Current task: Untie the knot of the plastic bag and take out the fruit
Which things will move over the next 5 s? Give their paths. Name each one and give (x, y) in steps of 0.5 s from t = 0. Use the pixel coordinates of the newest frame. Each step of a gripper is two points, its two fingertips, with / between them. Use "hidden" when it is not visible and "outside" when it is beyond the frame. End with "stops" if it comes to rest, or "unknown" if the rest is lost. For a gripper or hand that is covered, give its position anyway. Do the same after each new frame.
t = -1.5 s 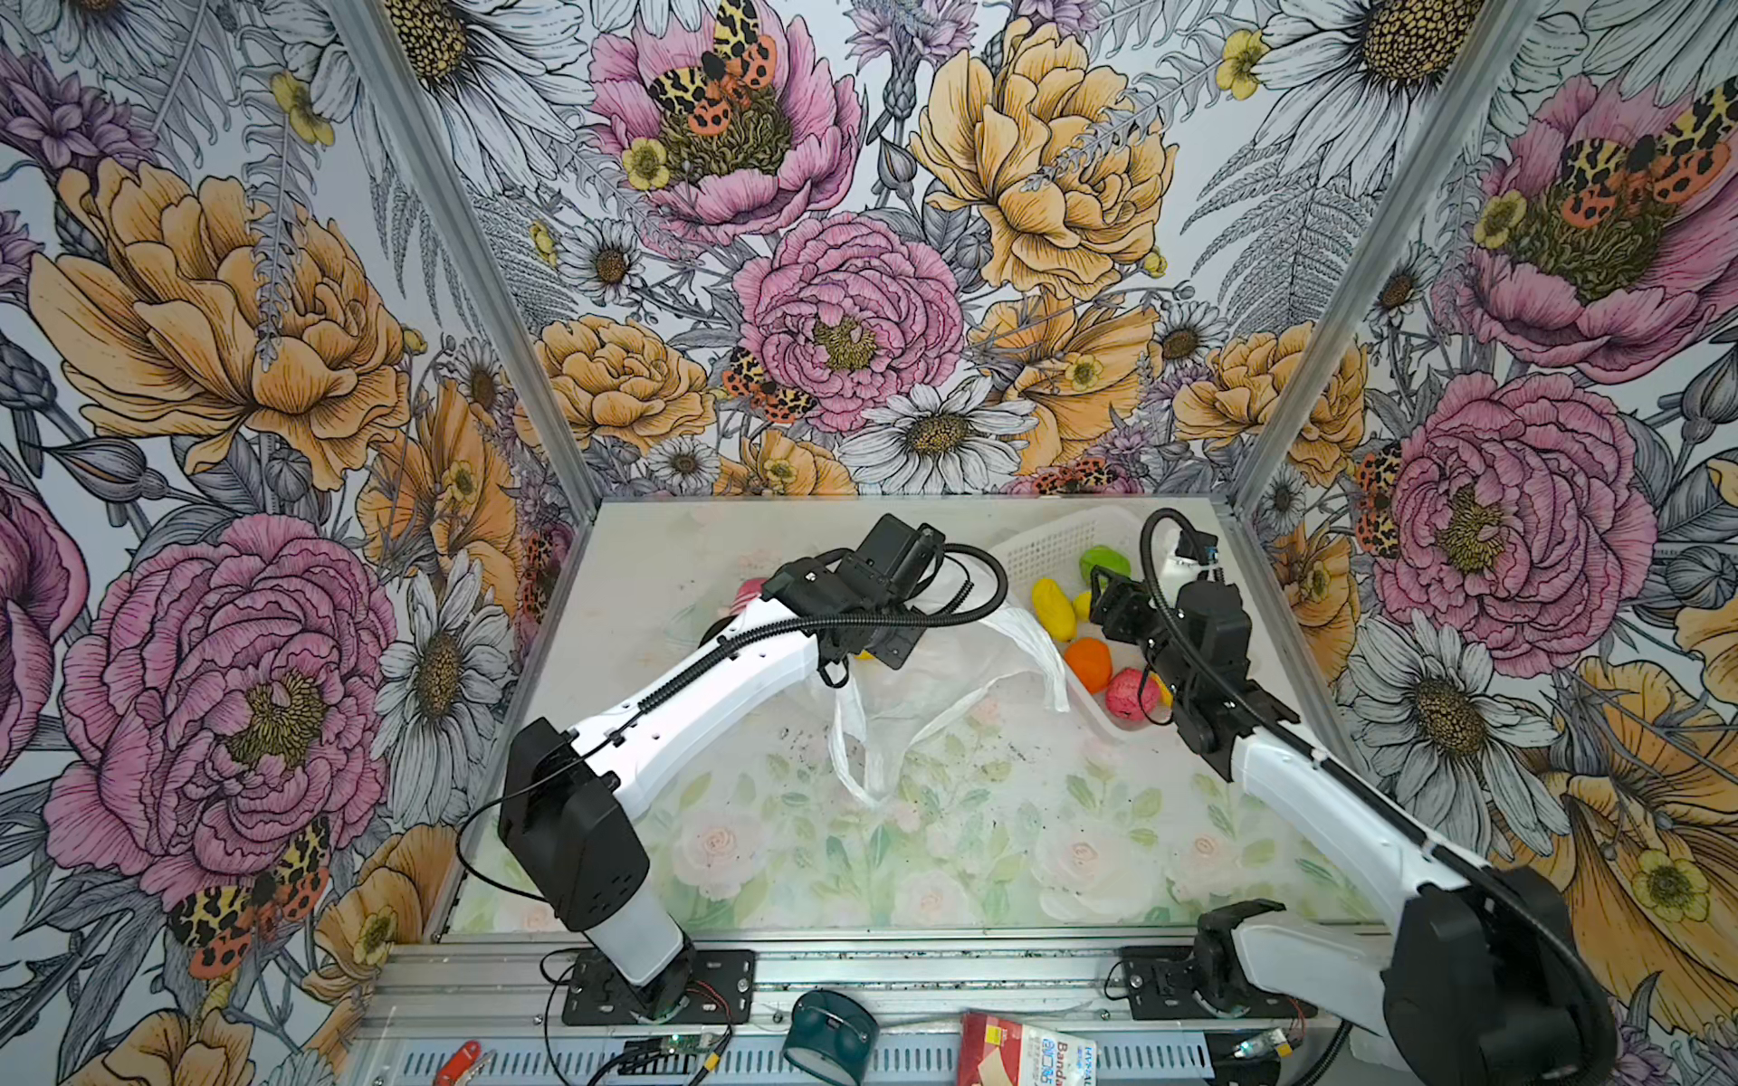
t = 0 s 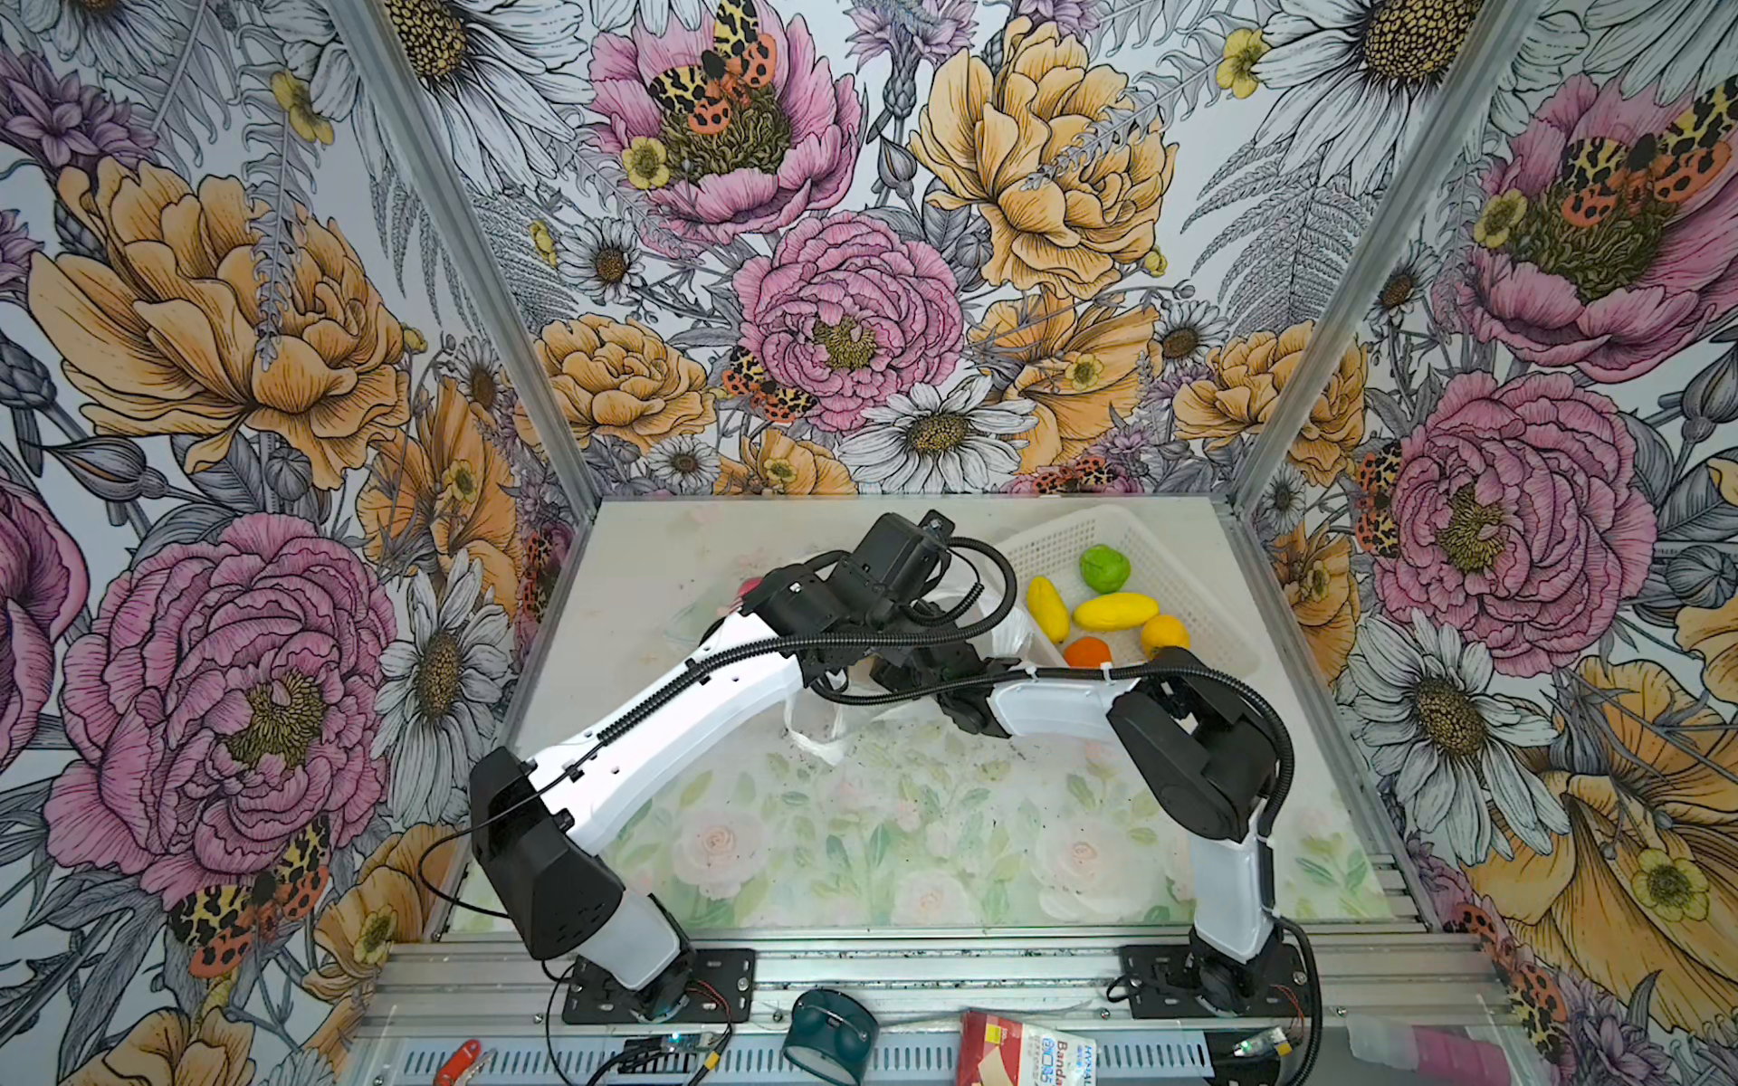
white plastic bag: (902, 652) (888, 649) (880, 654) (876, 648) (869, 638) (874, 639) (880, 630) (889, 612) (903, 595) (918, 578) (907, 599)
long yellow fruit: hidden hidden (855, 649) hidden hidden (847, 660) (854, 658) (913, 638) (1005, 605) (1097, 573) (1088, 580)
robot's left gripper: (895, 604)/(897, 606) (897, 606)/(899, 607) (882, 597)/(884, 599) (887, 601)/(889, 602) (903, 607)/(905, 608) (893, 599)/(894, 601) (858, 567)/(860, 567) (913, 496)/(914, 497) (941, 486)/(942, 486) (914, 517)/(963, 535) (861, 501)/(937, 521)
robot's right gripper: (879, 657)/(911, 617) (882, 648)/(899, 623) (891, 649)/(900, 637) (845, 671)/(863, 633) (833, 657)/(852, 613) (860, 651)/(867, 636) (859, 669)/(868, 651) (911, 670)/(923, 651) (1108, 592)/(1129, 589) (1092, 578)/(1109, 582) (1066, 564)/(1108, 578)

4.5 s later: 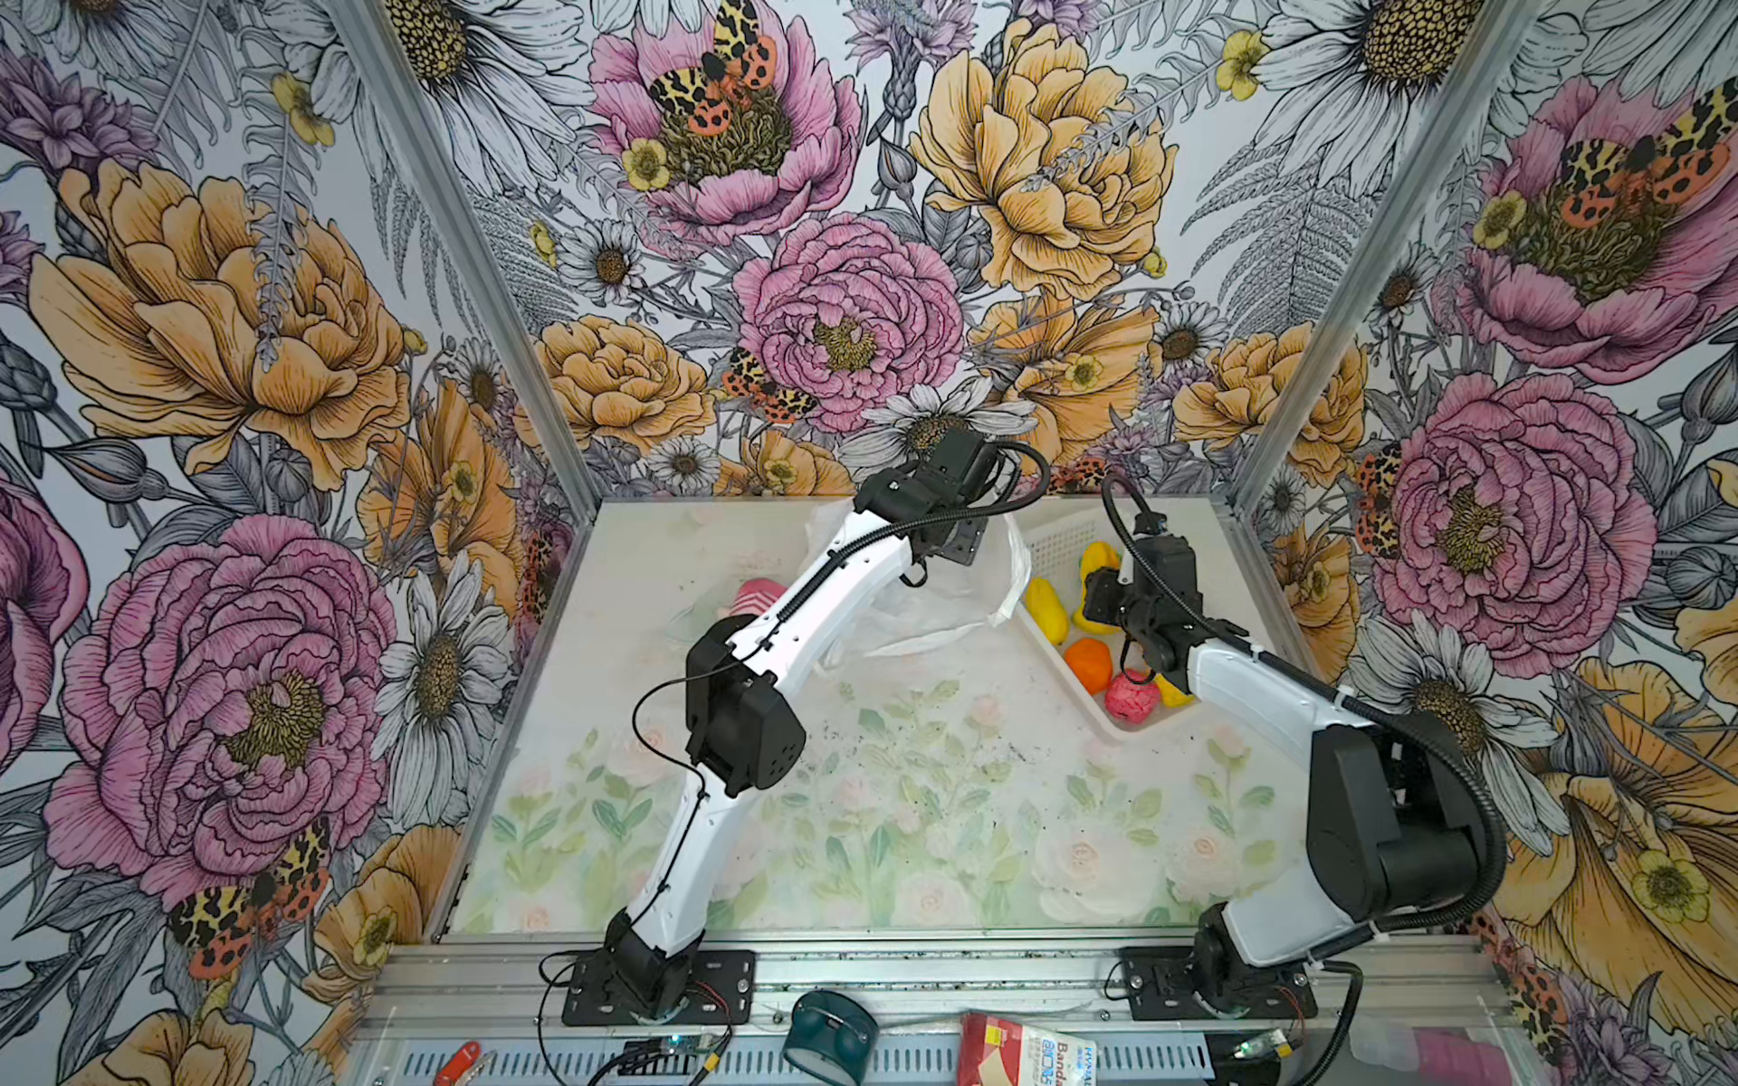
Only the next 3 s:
white plastic bag: (918, 578) (907, 599) (896, 620) (885, 641) stops
white plastic basket: (1119, 619) (1119, 619) (1119, 619) (1119, 619) (1094, 600) (1068, 581) (1043, 562)
long yellow fruit: (1097, 573) (1088, 580) (1079, 587) (1070, 595) (1047, 578) (1025, 562) (1002, 546)
yellow mango: (1048, 608) (1045, 609) (1041, 610) (1037, 611) (1015, 594) (992, 576) (969, 559)
yellow mango: (1116, 616) (1119, 617) (1122, 618) (1124, 619) (1100, 600) (1075, 581) (1051, 562)
green fruit: hidden hidden hidden (1103, 567) (1079, 550) (1056, 533) (1032, 516)
orange fruit: (1086, 662) (1086, 662) (1086, 662) (1086, 662) (1061, 642) (1036, 621) (1010, 600)
pink-red fruit: (1132, 695) (1132, 695) (1132, 695) (1132, 695) (1106, 673) (1080, 652) (1054, 630)
yellow lemon: hidden hidden hidden (1165, 638) (1139, 618) (1112, 598) (1086, 578)
round yellow fruit: (1173, 679) (1173, 679) (1173, 679) (1173, 679) (1147, 657) (1121, 635) (1094, 614)
robot's left gripper: (914, 517)/(963, 535) (861, 501)/(937, 521) (831, 521)/(904, 538) (654, 576)/(739, 566) (594, 667)/(672, 636) (584, 692)/(656, 659) (629, 641)/(700, 624)
robot's right gripper: (1092, 578)/(1109, 582) (1066, 564)/(1108, 578) (1170, 523)/(1216, 559) (1272, 648)/(1329, 703) (1266, 697)/(1326, 751) (1182, 630)/(1246, 657) (1147, 632)/(1216, 645)

